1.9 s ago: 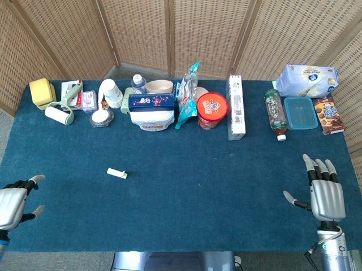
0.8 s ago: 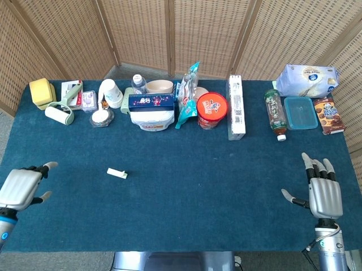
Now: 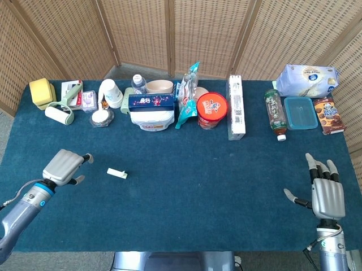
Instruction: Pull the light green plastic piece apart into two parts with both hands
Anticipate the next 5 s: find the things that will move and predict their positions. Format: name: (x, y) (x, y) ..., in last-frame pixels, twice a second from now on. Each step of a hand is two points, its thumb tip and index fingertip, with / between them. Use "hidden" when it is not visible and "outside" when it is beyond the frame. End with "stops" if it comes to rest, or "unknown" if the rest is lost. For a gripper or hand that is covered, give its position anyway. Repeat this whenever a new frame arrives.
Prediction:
light green sticky-note pad: (117, 173) (117, 173) (117, 173) (117, 173) (117, 173) (116, 173) (114, 172) (112, 164) (118, 162) (133, 163) (143, 165)
thin light green strip: (117, 173) (117, 173) (117, 173) (117, 173) (117, 173) (116, 173) (115, 171) (112, 164) (118, 162) (133, 163) (143, 165)
left robot hand: (84, 177)/(92, 162) (93, 176)/(99, 164) (102, 176)/(108, 165) (107, 176)/(112, 166) (109, 176)/(113, 167) (109, 175)/(111, 168) (107, 173)/(109, 167) (105, 165)/(106, 160) (110, 163)/(112, 157) (125, 164)/(127, 158) (135, 164)/(137, 159)
right robot hand: (284, 189)/(307, 154) (287, 190)/(311, 155) (290, 191)/(315, 157) (293, 193)/(319, 159) (296, 194)/(322, 161) (297, 196)/(325, 162) (297, 195)/(324, 162) (277, 190)/(298, 159) (250, 182)/(257, 165) (232, 176)/(240, 172) (222, 171)/(225, 162)

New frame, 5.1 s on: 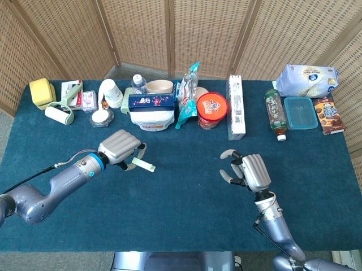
light green sticky-note pad: (144, 165) (148, 167) (154, 168) (162, 170) (170, 169) stops
thin light green strip: (144, 165) (148, 167) (155, 168) (163, 170) (171, 169) (171, 170) (170, 172) (171, 173) (172, 172) stops
left robot hand: (136, 164)/(138, 159) (141, 166)/(143, 161) (147, 167)/(150, 162) (155, 169)/(158, 164) (163, 169)/(166, 163) (164, 169)/(167, 164) (163, 171)/(166, 166) (163, 172)/(166, 166) (165, 172)/(168, 166) stops
right robot hand: (220, 170)/(221, 158) (207, 173)/(207, 160) (189, 178)/(187, 164) (181, 180)/(178, 167) (179, 181)/(177, 168) (180, 180)/(180, 171) (181, 178)/(182, 172) (181, 177)/(180, 169) stops

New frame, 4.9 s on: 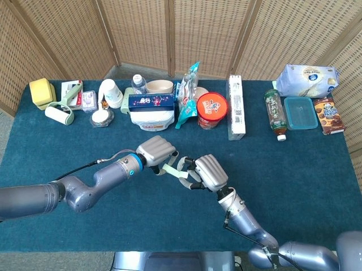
thin light green strip: (175, 172) (174, 171) (168, 169) (168, 169) (172, 170) (173, 171) (173, 173) (170, 172) (167, 171) (170, 172) (170, 173)
left robot hand: (166, 171)/(169, 165) (163, 169)/(167, 164) (160, 168)/(163, 163) (160, 168)/(164, 162) (164, 169)/(168, 164) (166, 171)/(169, 165) (164, 173)/(167, 167) (160, 171)/(163, 165) (159, 171)/(162, 165) (163, 172)/(166, 166) (164, 172)/(167, 167)

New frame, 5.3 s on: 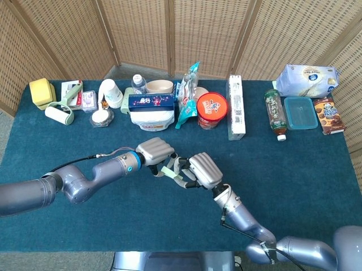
light green sticky-note pad: (170, 173) (170, 174) (170, 174) (168, 172) (160, 169) (148, 165) (137, 160) (139, 161) (142, 163) stops
thin light green strip: (171, 173) (171, 173) (171, 173) (171, 172) (178, 168) (198, 164) (223, 163) (232, 170) (232, 178) (231, 183) (231, 183)
left robot hand: (165, 173)/(168, 167) (165, 173)/(168, 168) (164, 173)/(168, 167) (163, 172)/(166, 166) (153, 169)/(156, 163) (141, 165)/(144, 159) (130, 161)/(132, 155) (132, 162)/(134, 156) (136, 162)/(140, 154) (133, 161)/(141, 145) (108, 165)/(113, 141)
right robot hand: (174, 177)/(176, 173) (174, 177)/(177, 174) (176, 175)/(178, 173) (178, 174)/(181, 172) (183, 172)/(186, 170) (200, 170)/(203, 167) (224, 168)/(227, 166) (234, 173)/(236, 172) (235, 176)/(239, 154) (235, 176)/(241, 139) (242, 173)/(249, 136)

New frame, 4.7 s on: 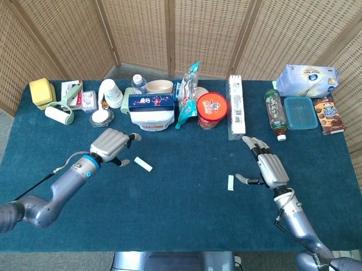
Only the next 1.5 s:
left robot hand: (130, 161)/(140, 140) (93, 168)/(96, 141) (59, 181)/(55, 151) (41, 195)/(32, 165)
right robot hand: (236, 175)/(243, 137) (245, 172)/(253, 135) (256, 173)/(265, 136) (263, 177)/(273, 141)

